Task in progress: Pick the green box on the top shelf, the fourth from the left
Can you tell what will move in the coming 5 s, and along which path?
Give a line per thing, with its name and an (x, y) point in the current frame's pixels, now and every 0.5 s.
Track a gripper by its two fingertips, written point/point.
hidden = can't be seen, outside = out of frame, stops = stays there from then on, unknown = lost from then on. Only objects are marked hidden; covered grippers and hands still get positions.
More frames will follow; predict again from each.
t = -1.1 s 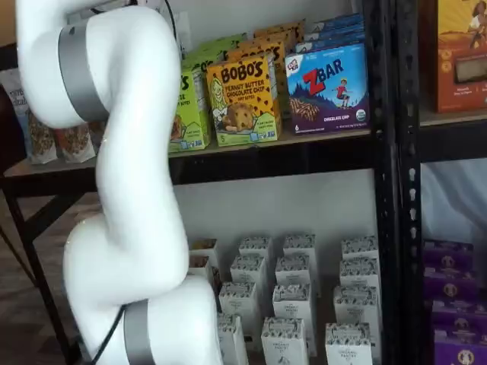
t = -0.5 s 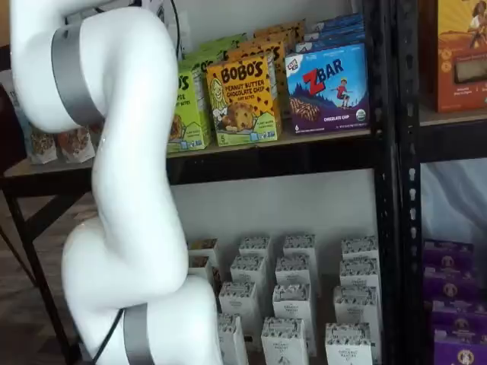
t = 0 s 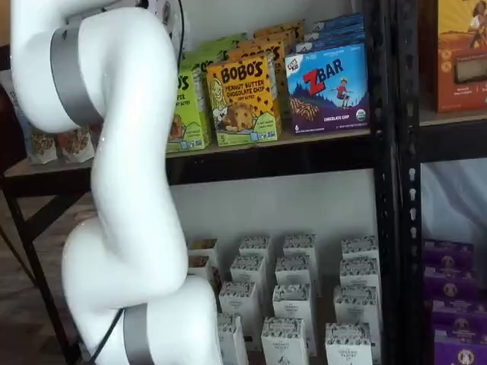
robot gripper: (145, 77)/(160, 75) (159, 82)/(174, 79) (162, 83)/(176, 80) (164, 83)/(178, 80) (167, 84)/(180, 81) (168, 84)/(179, 81) stops

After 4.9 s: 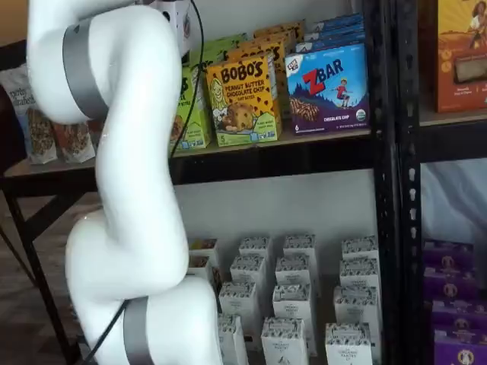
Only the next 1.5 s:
green Bobo's oat bites box: (178, 109) (177, 109) (175, 108) (166, 107)
robot gripper: (170, 82)/(177, 80) (169, 81)/(176, 79) (166, 79)/(173, 76) (157, 76)/(164, 74)

